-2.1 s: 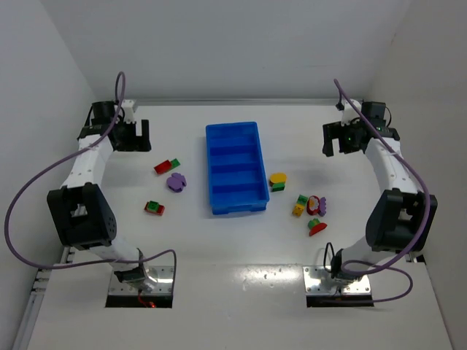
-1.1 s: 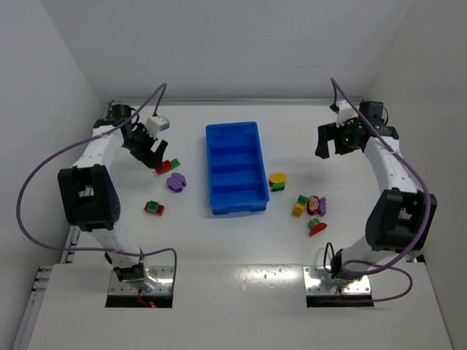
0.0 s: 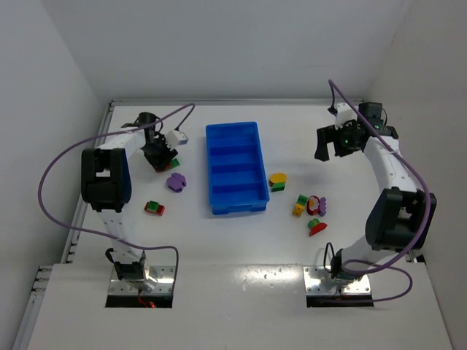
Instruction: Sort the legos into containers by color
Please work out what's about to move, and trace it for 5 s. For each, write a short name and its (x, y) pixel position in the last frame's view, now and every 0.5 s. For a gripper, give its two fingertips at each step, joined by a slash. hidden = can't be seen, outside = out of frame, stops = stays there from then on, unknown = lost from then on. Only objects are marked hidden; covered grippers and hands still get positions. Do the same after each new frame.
red lego brick: (163, 167) (164, 167) (176, 159) (200, 141) (211, 139) (213, 139) (214, 139) (215, 132) (217, 118) (220, 131) (215, 142)
long green lego brick: (173, 164) (174, 164) (185, 155) (210, 136) (221, 134) (224, 134) (225, 136) (231, 145) (255, 159) (254, 157) (247, 159)
robot's left gripper: (159, 162)/(164, 170) (161, 165)/(165, 171) (167, 153)/(171, 159) (198, 138)/(202, 146) (207, 136)/(211, 144) (210, 136)/(213, 145) (210, 136)/(214, 144) (210, 134)/(214, 142) (213, 114)/(219, 120) (218, 125)/(223, 130) (204, 138)/(209, 146)
robot's right gripper: (316, 156)/(337, 149) (314, 158)/(335, 151) (302, 138)/(320, 136) (257, 122)/(270, 122) (235, 126)/(245, 127) (225, 128)/(232, 128) (224, 130)/(225, 130) (227, 135)/(228, 135) (256, 155)/(257, 154) (255, 138)/(257, 138) (243, 130)/(245, 130)

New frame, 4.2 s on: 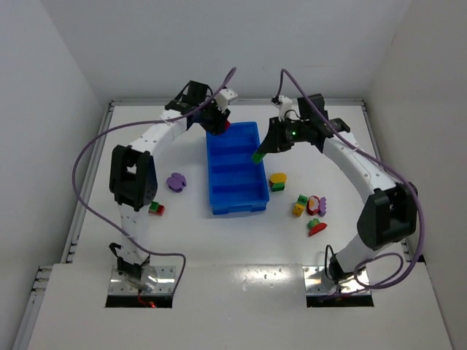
red lego brick: (223, 125) (218, 136) (213, 148) (211, 160) (228, 185) (232, 189) (238, 196) stops
long green lego brick: (258, 156) (251, 158) (244, 160) (238, 161) hidden hidden hidden hidden (238, 161) stops
robot's left gripper: (220, 125)/(225, 130) (207, 121)/(213, 128) (203, 149)/(208, 157) (207, 161)/(211, 168) (225, 185)/(227, 193) (230, 191)/(231, 198) (230, 184)/(233, 198) (183, 137)/(201, 153) (163, 178)/(183, 190) (168, 177)/(185, 189) (167, 175)/(182, 187)
robot's right gripper: (259, 150)/(261, 149) (246, 123)/(248, 123) (240, 133)/(246, 132) (240, 134)/(248, 132) (267, 108)/(284, 104) (280, 113)/(298, 109) (280, 121)/(301, 117) (282, 124)/(302, 119) (280, 126)/(300, 122) stops

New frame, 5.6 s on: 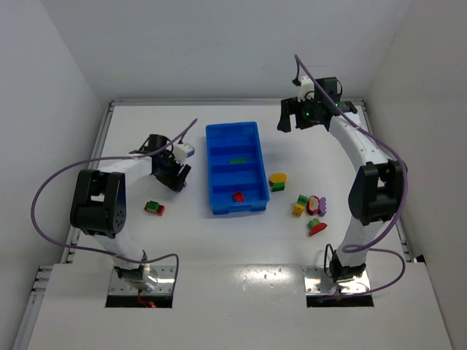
purple lego brick: (180, 179) (188, 161) (199, 153) (204, 154) (208, 155) (209, 154) (214, 146) (232, 116) (240, 125) (243, 135) (244, 141)
rounded purple lego piece: hidden hidden (194, 154) (197, 155) (200, 155) (200, 156) (198, 163) (194, 163) hidden hidden hidden
robot's left gripper: (170, 179)/(182, 188) (172, 167)/(184, 177) (185, 150)/(198, 162) (189, 151)/(202, 163) (192, 151)/(205, 164) (192, 150)/(206, 163) (191, 156)/(204, 168) (185, 157)/(199, 169) (184, 153)/(198, 164) (182, 152)/(197, 163) (183, 149)/(197, 160)
robot's right gripper: (279, 127)/(298, 123) (257, 134)/(273, 129) (221, 137)/(232, 135) (207, 144)/(215, 142) (202, 149)/(209, 146) (202, 152)/(205, 151) (207, 145)/(210, 145) (230, 119)/(236, 117) (239, 133)/(244, 129) (242, 135)/(248, 131) (240, 136)/(251, 128)

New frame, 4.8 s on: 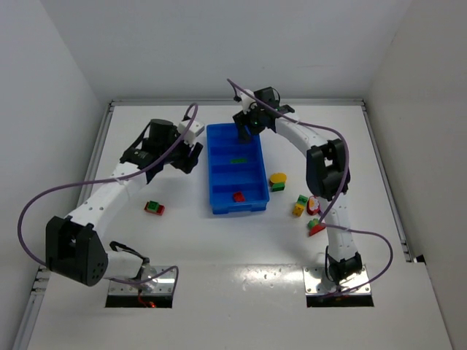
robot's left gripper: (182, 151)/(197, 162) (193, 130)/(207, 140) (219, 125)/(233, 131) (221, 127)/(235, 133) (220, 128)/(235, 133) (220, 128)/(234, 133) (220, 128)/(234, 133) (218, 136)/(236, 143) (217, 114)/(237, 124) (176, 106)/(200, 114) (171, 129)/(194, 138)
robot's right gripper: (240, 137)/(252, 128) (242, 123)/(256, 115) (283, 98)/(304, 92) (290, 109)/(310, 104) (289, 110)/(309, 105) (288, 110)/(308, 105) (287, 110)/(308, 105) (287, 112)/(307, 107) (287, 131)/(307, 127) (288, 163)/(299, 153) (287, 181)/(295, 172)

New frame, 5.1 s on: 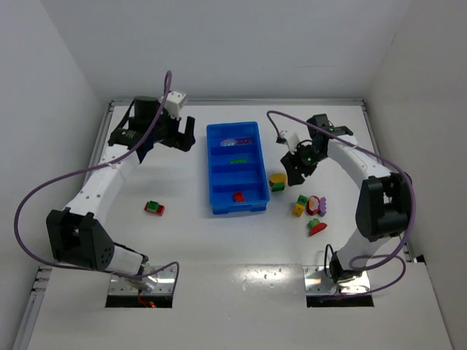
rounded yellow lego piece: (278, 178) (278, 178) (278, 178) (278, 178) (281, 178) (282, 177) hidden (259, 148) (230, 150) hidden hidden
green lego brick: (278, 187) (278, 187) (278, 187) (278, 187) (278, 187) (278, 185) hidden (259, 156) (230, 158) (207, 156) hidden
robot's left gripper: (172, 131)/(194, 140) (172, 135)/(194, 145) (173, 138)/(195, 148) (171, 140)/(193, 150) (169, 139)/(190, 149) (170, 140)/(191, 149) (185, 143)/(202, 152) (208, 143)/(221, 147) (201, 141)/(215, 144) (202, 143)/(213, 145) (202, 145)/(212, 147)
robot's right gripper: (289, 184)/(296, 174) (294, 193)/(299, 180) (288, 190)/(285, 168) (282, 193)/(276, 173) (279, 193)/(276, 174) (277, 190)/(276, 176) (286, 166)/(290, 149) (256, 160)/(258, 142) (215, 161)/(214, 143) (209, 158)/(208, 139) (207, 160)/(206, 141)

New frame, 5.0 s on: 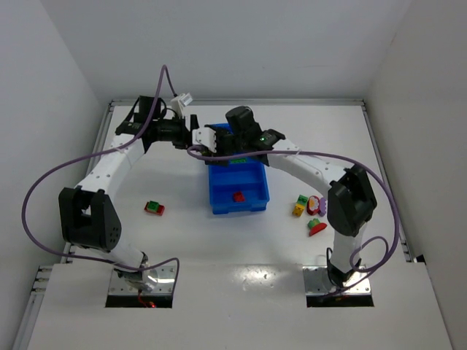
rounded yellow lego piece: hidden hidden hidden (190, 140) (183, 130) (183, 123) stops
green lego brick: hidden (206, 159) (206, 158) (189, 150) (181, 140) (182, 134) stops
robot's left gripper: (202, 145)/(212, 147) (203, 146)/(211, 147) (204, 146)/(209, 146) (186, 138)/(191, 138) (170, 124)/(175, 125) (176, 119)/(180, 118) (178, 116)/(180, 116) (179, 119)/(181, 118) stops
robot's right gripper: (207, 160)/(206, 141) (207, 162)/(206, 143) (207, 162)/(207, 143) (198, 151)/(207, 125) (199, 134)/(208, 126) (192, 134)/(194, 132) (191, 134)/(192, 132) (189, 132)/(190, 131) (187, 133)/(188, 132) (185, 135)/(186, 134) (185, 136)/(186, 135)

